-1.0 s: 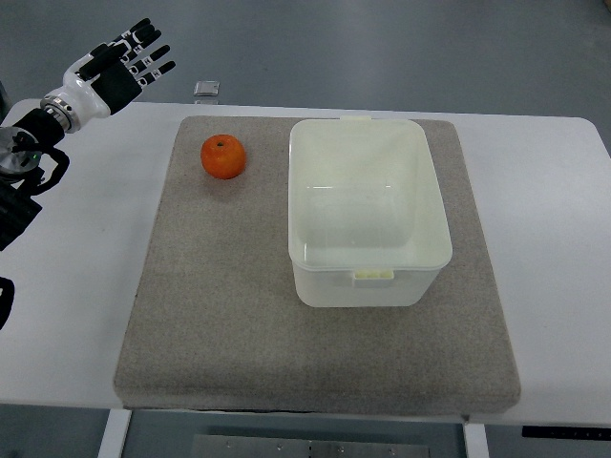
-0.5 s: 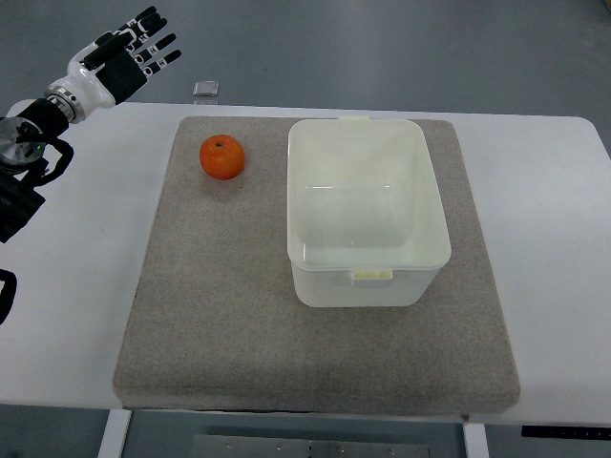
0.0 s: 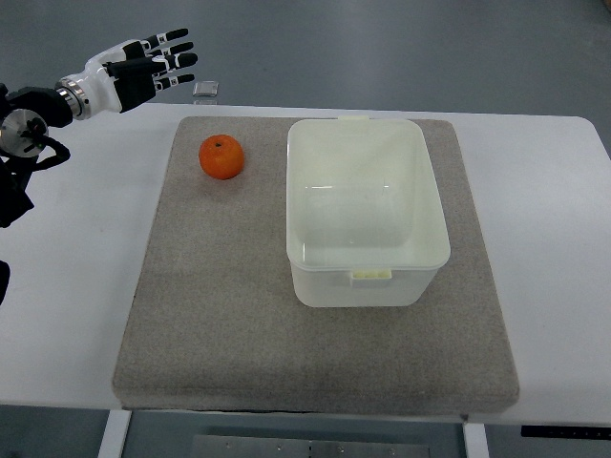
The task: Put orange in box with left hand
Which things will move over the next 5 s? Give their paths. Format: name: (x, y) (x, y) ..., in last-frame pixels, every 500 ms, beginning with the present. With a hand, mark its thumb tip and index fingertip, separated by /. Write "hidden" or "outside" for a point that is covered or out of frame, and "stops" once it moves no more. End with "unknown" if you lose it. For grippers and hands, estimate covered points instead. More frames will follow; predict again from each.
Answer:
orange: (222, 156) (222, 156) (222, 156) (222, 156) (222, 156) (224, 141) (229, 104) (263, 103) (337, 153) (351, 177) (355, 189)
left robot hand: (195, 59)/(187, 32) (205, 102)/(205, 50) (213, 148)/(231, 88) (212, 174)/(238, 116) (216, 183)/(242, 134) (222, 167)/(246, 127) (226, 132)/(253, 89) (256, 132)/(291, 90) (323, 182)/(371, 145) (334, 203)/(387, 165) (333, 193)/(386, 146)

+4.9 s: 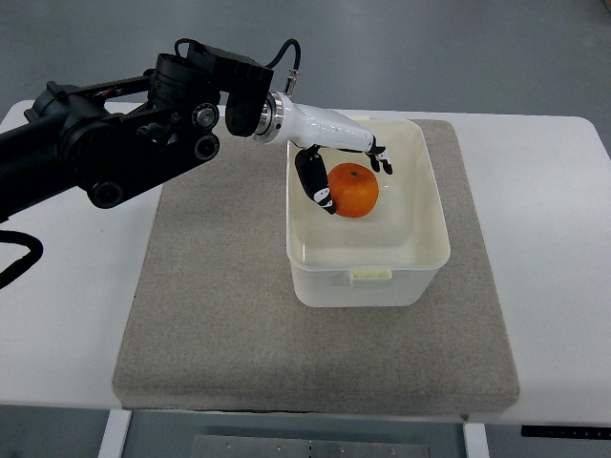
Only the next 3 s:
orange: (351, 190) (365, 188) (375, 187) (370, 189) (352, 192) stops
left robot hand: (333, 212)/(390, 173) (332, 134)/(372, 66) (308, 73)/(327, 3) (250, 48)/(250, 5) (192, 38)/(186, 11) (184, 50)/(176, 26) (180, 53)/(170, 32)

